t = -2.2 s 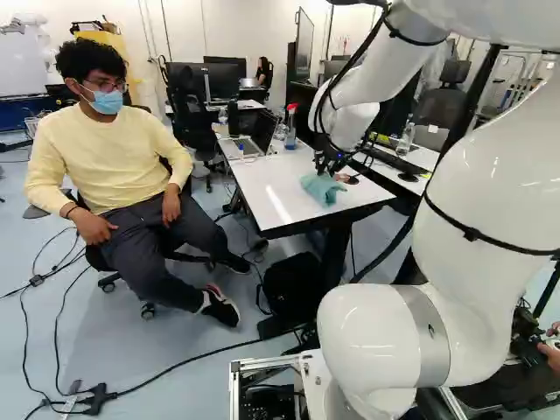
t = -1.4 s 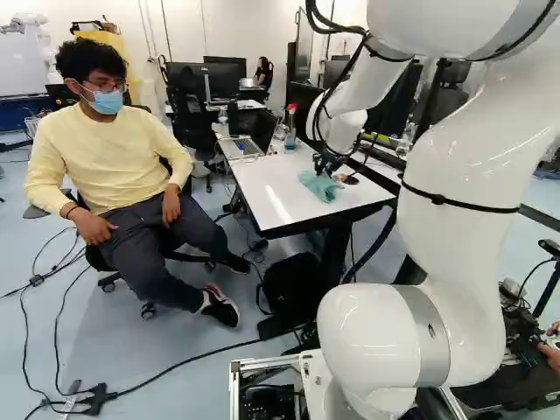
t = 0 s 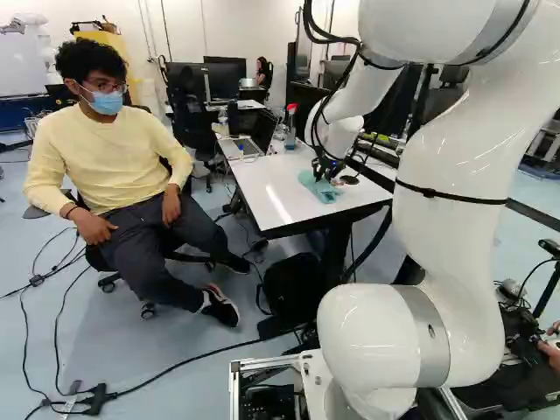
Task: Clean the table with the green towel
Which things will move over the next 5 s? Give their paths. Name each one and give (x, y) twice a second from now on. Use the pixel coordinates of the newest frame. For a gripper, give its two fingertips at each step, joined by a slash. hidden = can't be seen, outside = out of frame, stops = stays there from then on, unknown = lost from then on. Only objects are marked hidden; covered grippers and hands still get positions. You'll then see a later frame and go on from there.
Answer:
green towel: (319, 186) (320, 186) (332, 187) (339, 189) (344, 193) (340, 193) (330, 191) (319, 189) (320, 185) (320, 181) (316, 180)
robot's right gripper: (317, 184)/(321, 184) (318, 185)/(322, 185) (330, 186)/(335, 187) (344, 189)/(349, 190) (348, 195)/(353, 195) (335, 192)/(340, 192) (322, 188)/(327, 188) (316, 186)/(321, 186) (317, 178)/(322, 178) (318, 171)/(322, 171) (315, 170)/(320, 170)

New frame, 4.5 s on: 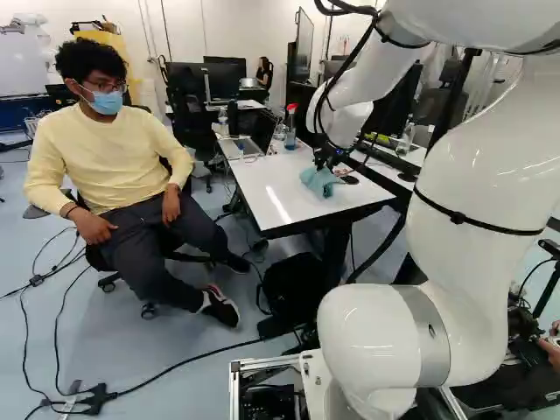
green towel: (320, 181) (316, 180) (306, 177) (294, 174) (282, 174) (270, 173) (262, 173) (264, 178) stops
robot's right gripper: (318, 171)/(322, 171) (315, 170)/(320, 170) (304, 166)/(308, 167) (291, 164)/(295, 164) (278, 164)/(283, 164) (266, 163)/(270, 163) (258, 163)/(262, 162) (252, 163)/(267, 161) (245, 162)/(276, 159) (246, 162)/(277, 159) (249, 163)/(280, 160)

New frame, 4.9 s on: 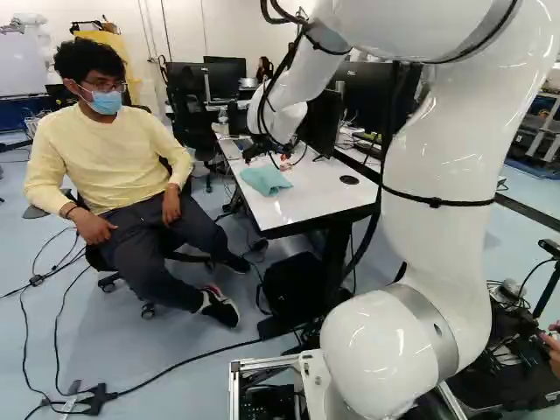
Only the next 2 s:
robot's right gripper: (248, 163)/(279, 160) (254, 165)/(286, 162) (264, 170)/(296, 167) (274, 177)/(309, 175) (282, 184)/(318, 182)

